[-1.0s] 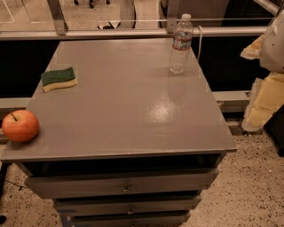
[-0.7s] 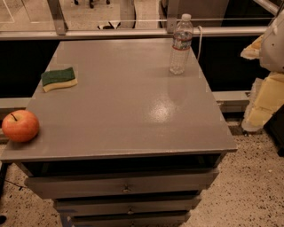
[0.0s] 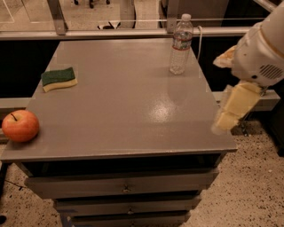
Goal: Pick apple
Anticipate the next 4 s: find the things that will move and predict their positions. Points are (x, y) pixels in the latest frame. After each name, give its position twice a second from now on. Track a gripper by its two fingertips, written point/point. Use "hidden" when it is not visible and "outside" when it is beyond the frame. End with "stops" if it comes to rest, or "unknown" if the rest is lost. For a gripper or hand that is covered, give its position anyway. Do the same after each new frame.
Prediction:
robot gripper: (215, 63)/(217, 130) (166, 75)/(162, 137) (124, 83)/(114, 143) (113, 82)/(103, 142) (102, 81)/(91, 141) (74, 85)/(65, 142) (51, 90)/(41, 145) (37, 100)/(28, 143) (23, 110)/(15, 140)

